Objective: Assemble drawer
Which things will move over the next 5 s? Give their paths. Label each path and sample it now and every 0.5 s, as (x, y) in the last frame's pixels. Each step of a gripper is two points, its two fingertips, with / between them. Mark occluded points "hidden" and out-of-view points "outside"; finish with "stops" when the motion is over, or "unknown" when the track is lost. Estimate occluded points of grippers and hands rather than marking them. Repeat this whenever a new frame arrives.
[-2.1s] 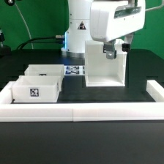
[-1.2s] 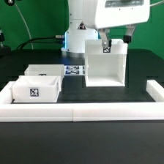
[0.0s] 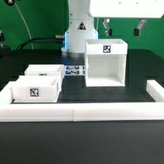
white drawer housing: (106, 63) (106, 63) (106, 63) (106, 63) (105, 62) (103, 62) (106, 66) (112, 73) (118, 79) (118, 80) (116, 78)
gripper: (112, 35)/(135, 35) (110, 38)/(133, 37) (109, 44)/(132, 42) (112, 47)/(130, 46) (120, 47)/(122, 46) (120, 46)/(122, 46) (124, 49)/(125, 49) (132, 55)/(134, 55) (139, 61)/(141, 61) (140, 61)/(142, 60) (142, 60)/(144, 60)

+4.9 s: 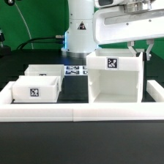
white drawer housing: (116, 78) (118, 77) (122, 76) (131, 75) (136, 76) (138, 78) (140, 81) stops
gripper: (141, 60)/(143, 60) (143, 60)/(145, 59) (143, 60)/(145, 60) (146, 61)/(147, 61) (148, 60)/(149, 61) (151, 65)/(152, 65) (155, 68)/(156, 68) (154, 68)/(157, 69) (150, 66)/outside (145, 55)/(163, 56) (139, 45)/(162, 43)

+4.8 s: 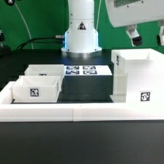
gripper: (139, 45)/(161, 44) (136, 46)/(163, 44) (126, 48)/(159, 45) (121, 50)/(154, 45) (79, 48)/(110, 44) (60, 54)/(90, 49) (58, 56)/(88, 53) (50, 72)/(77, 70) (49, 73)/(76, 72) (46, 78)/(72, 76) (46, 87)/(71, 86)

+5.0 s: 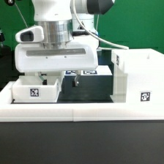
white drawer with knob: (36, 89) (36, 89) (36, 89) (37, 89) (40, 87) (51, 82) (56, 82) (57, 84) (64, 85) (71, 87) (76, 88)
gripper: (46, 87)/(71, 86) (46, 91)/(71, 91) (56, 91)/(62, 91) (58, 91)/(59, 91) (58, 91)/(60, 91) (71, 82)/(72, 82) (73, 82)/(75, 82) (72, 82)/(74, 82) (71, 83)/(72, 82) (73, 83)/(74, 83) (70, 84)/(70, 83)

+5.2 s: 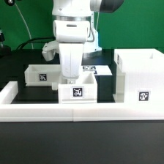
white drawer with knob: (77, 89) (83, 92) (89, 94) (95, 93) (98, 95) (98, 96) (100, 96) (102, 97) (103, 97) (104, 97) (105, 96)
gripper: (70, 85)/(70, 84) (76, 88)/(76, 88) (85, 89)/(85, 88) (87, 89)/(87, 88) (92, 91)/(92, 90) (91, 91)/(91, 90) (93, 91)/(93, 90) (94, 92)/(94, 91) (96, 92)/(96, 91) (95, 92)/(95, 91) (98, 92)/(98, 92)

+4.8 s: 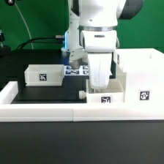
white drawer with knob: (105, 96) (105, 96) (104, 97) (104, 97) (104, 97) (104, 97) (104, 97) (106, 96) (107, 96) (109, 97) (110, 97)
gripper: (97, 92)/(97, 92) (93, 92)/(93, 92) (95, 95)/(95, 90) (95, 97)/(94, 87) (93, 86)/(92, 78) (71, 83)/(73, 75) (60, 93)/(62, 84) (74, 96)/(76, 86) (81, 97)/(84, 86) (81, 97)/(86, 86) (81, 97)/(84, 87)

